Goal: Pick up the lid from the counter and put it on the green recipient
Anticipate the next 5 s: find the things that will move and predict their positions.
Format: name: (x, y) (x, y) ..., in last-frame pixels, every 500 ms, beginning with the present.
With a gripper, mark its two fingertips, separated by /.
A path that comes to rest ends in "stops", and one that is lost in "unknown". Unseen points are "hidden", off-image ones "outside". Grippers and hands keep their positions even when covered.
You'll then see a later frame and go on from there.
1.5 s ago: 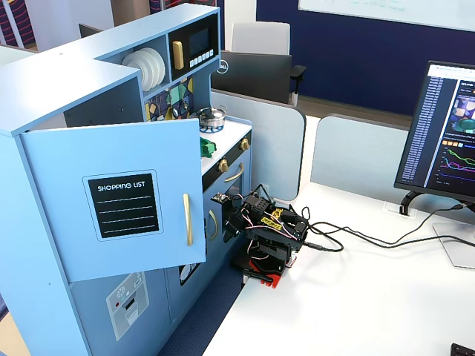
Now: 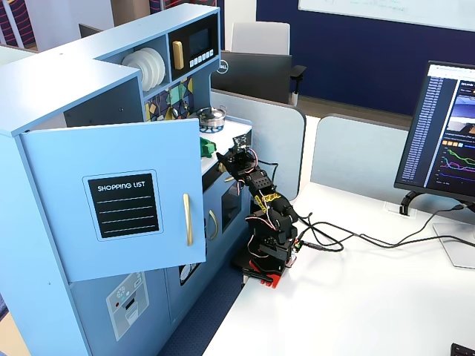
green lid: (194, 145) (194, 145) (194, 145) (194, 145) (194, 145) (190, 138) (181, 126) (173, 115) (162, 124) hidden hidden
black robot gripper: (216, 154)/(218, 153) (204, 157)/(216, 156) (200, 157)/(210, 154) (194, 153)/(204, 150) (192, 150)/(200, 147) (189, 142)/(196, 139) (186, 130)/(192, 128) (183, 118)/(187, 116) (172, 126)/(177, 123) (167, 133)/(172, 131) (168, 140)/(173, 136)

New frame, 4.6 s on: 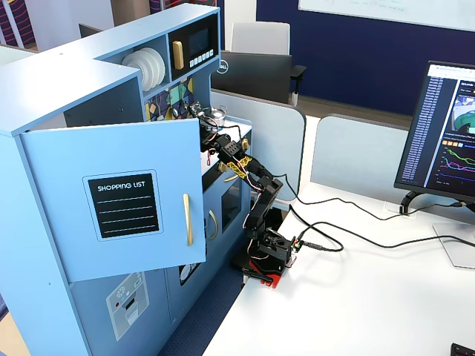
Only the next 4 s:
black robot gripper: (166, 135)/(171, 132) (169, 141)/(173, 138) (170, 145)/(176, 141) (169, 146)/(178, 140) (173, 139)/(182, 131) (188, 150)/(194, 141) (206, 205)/(210, 202) (217, 231)/(220, 230) (222, 238)/(224, 236)

